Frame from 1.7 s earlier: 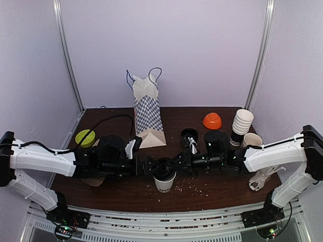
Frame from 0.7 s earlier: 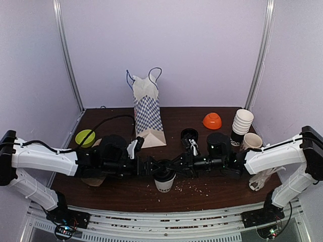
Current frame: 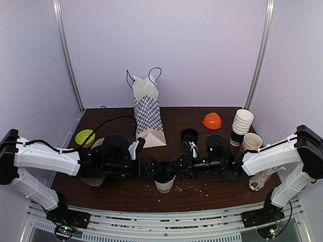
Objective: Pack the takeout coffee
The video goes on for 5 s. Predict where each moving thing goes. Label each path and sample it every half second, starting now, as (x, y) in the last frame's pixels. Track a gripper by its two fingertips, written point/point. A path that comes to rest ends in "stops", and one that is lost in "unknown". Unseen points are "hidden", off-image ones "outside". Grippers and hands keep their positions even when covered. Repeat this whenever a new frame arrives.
robot's left gripper: (149, 171)/(163, 169) (150, 172)/(165, 170) (151, 172)/(166, 170) (152, 172)/(167, 170) (153, 171)/(168, 170) (152, 171)/(167, 170) (151, 171)/(166, 170) (152, 171)/(165, 170) (152, 172)/(165, 170) (150, 171)/(165, 170) (152, 174)/(166, 174)
robot's right gripper: (167, 168)/(169, 171) (169, 167)/(171, 170) (170, 164)/(175, 170) (173, 163)/(181, 167) (175, 161)/(185, 164) (173, 167)/(182, 170) (174, 168)/(181, 170) (173, 168)/(180, 170) (172, 169)/(181, 171) (170, 171)/(183, 174) (170, 176)/(181, 178)

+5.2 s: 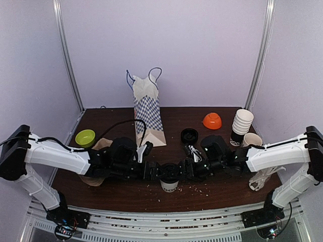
robot's left gripper: (153, 174)/(167, 174) (156, 176)/(167, 175) (157, 177)/(166, 176) (154, 174)/(168, 174) (147, 176)/(160, 177) (146, 178)/(159, 178) (147, 179)/(160, 179) (148, 180)/(160, 179) (149, 181)/(160, 180) (150, 171)/(165, 171) (149, 166)/(163, 165)
robot's right gripper: (170, 176)/(180, 179) (170, 176)/(179, 178) (170, 176)/(178, 179) (169, 174)/(181, 177) (175, 177)/(184, 179) (174, 178)/(183, 180) (174, 179)/(182, 182) (173, 179)/(181, 182) (173, 179)/(180, 183) (170, 164)/(180, 169) (171, 166)/(181, 172)

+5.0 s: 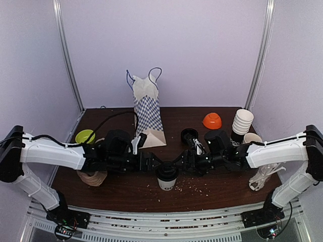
white coffee cup with black lid: (167, 175) (167, 175) (167, 176) (167, 176) (166, 176) (166, 175) (166, 175) (166, 175) (170, 174) (181, 170) (205, 159)
robot's left gripper: (149, 166)/(163, 164) (154, 170)/(164, 168) (155, 172)/(164, 170) (152, 166)/(166, 165) (129, 143)/(143, 144) (131, 158)/(145, 160) (133, 164)/(148, 170) (145, 180)/(158, 195) (152, 181)/(164, 196) (172, 171)/(183, 187) (183, 167)/(194, 181)
robot's right gripper: (171, 165)/(182, 171) (171, 168)/(178, 173) (172, 169)/(179, 175) (170, 161)/(184, 165) (161, 164)/(181, 156) (169, 160)/(190, 154) (180, 169)/(198, 170) (181, 154)/(197, 158) (189, 148)/(205, 151) (191, 150)/(208, 153) (197, 150)/(214, 152)

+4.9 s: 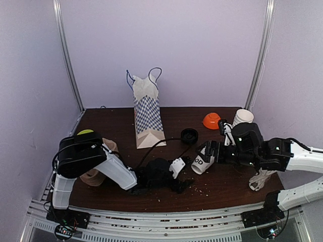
white coffee cup with black lid: (204, 159) (214, 160) (221, 166) (227, 171) (224, 171) (220, 168) (214, 160) (201, 145) (189, 138) (185, 139) (181, 141)
robot's left gripper: (183, 167)/(194, 182) (172, 165)/(184, 181) (163, 160)/(178, 176) (160, 162)/(175, 177) (161, 164)/(176, 178) (161, 164)/(176, 178) (160, 165)/(174, 179) (151, 144)/(168, 157) (154, 118)/(168, 129) (170, 125)/(181, 138) (175, 132)/(185, 146)
robot's right gripper: (196, 150)/(214, 152) (207, 147)/(225, 154) (214, 151)/(231, 163) (219, 158)/(236, 171) (214, 164)/(232, 175) (211, 163)/(227, 172) (208, 160)/(221, 167) (190, 151)/(203, 149) (184, 146)/(194, 134) (180, 154)/(187, 138) (176, 159)/(183, 141)

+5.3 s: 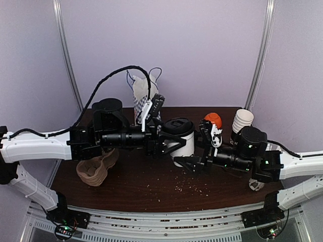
white coffee cup with black lid: (180, 141) (172, 152) (167, 162) (167, 170) (167, 174) (167, 180) (175, 200) (177, 215) stops
robot's left gripper: (177, 131)/(185, 143) (169, 136)/(180, 149) (162, 156)/(173, 171) (163, 161)/(174, 176) (163, 165)/(175, 181) (157, 169)/(168, 187) (148, 167)/(162, 181) (149, 171)/(162, 187) (163, 189)/(165, 216) (172, 200)/(165, 225) (181, 201)/(173, 224)
robot's right gripper: (174, 160)/(182, 139) (181, 169)/(190, 147) (192, 155)/(208, 148) (188, 149)/(205, 148) (184, 152)/(202, 150) (181, 153)/(199, 153) (173, 157)/(189, 158) (178, 164)/(193, 164) (200, 186)/(211, 184) (200, 183)/(211, 182) (201, 182)/(212, 180)

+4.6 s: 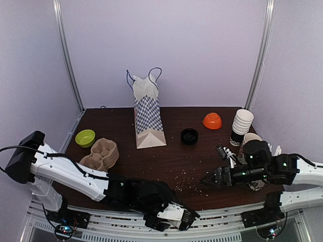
white coffee cup with black lid: (178, 215) (178, 214) (181, 205) (183, 178) (184, 168) (182, 170) (182, 176) stops
robot's left gripper: (176, 200)/(168, 224) (181, 203)/(173, 224) (179, 194)/(176, 213) (177, 166)/(186, 185) (179, 162)/(188, 179) (178, 162)/(190, 182) (178, 166)/(190, 188) (171, 176)/(181, 199) (159, 178)/(170, 200) (153, 170)/(166, 190) (163, 162)/(175, 172)
robot's right gripper: (201, 182)/(211, 181) (201, 181)/(211, 179) (201, 174)/(212, 173) (192, 170)/(204, 170) (183, 168)/(196, 168) (179, 172)/(192, 171) (179, 179)/(193, 178) (175, 180)/(190, 177) (174, 180)/(191, 176) (175, 167)/(192, 165) (189, 169)/(202, 170)

